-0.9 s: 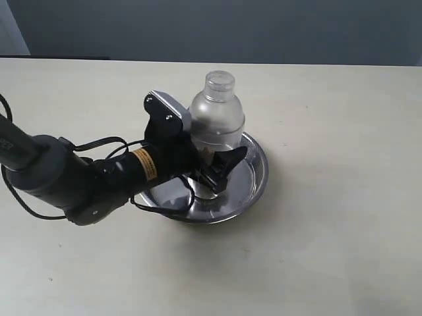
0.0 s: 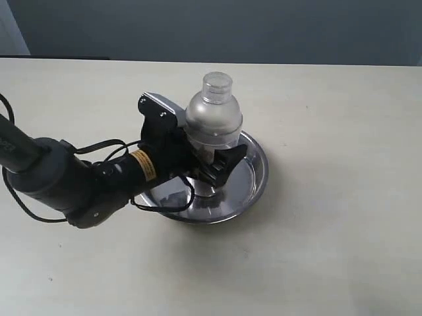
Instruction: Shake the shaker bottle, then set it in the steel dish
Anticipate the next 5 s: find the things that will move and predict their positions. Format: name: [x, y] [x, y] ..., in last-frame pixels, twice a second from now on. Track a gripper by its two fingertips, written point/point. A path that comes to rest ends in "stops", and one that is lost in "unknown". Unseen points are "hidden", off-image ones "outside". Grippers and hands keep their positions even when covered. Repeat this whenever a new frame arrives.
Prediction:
robot's left gripper: [204, 122]/[246, 147] [201, 109]/[245, 135] [198, 114]/[242, 140] [200, 122]/[241, 157] [183, 127]/[227, 158] [164, 131]/[210, 166] [112, 108]/[117, 111] [84, 135]/[84, 135] [47, 109]/[48, 109] outside outside

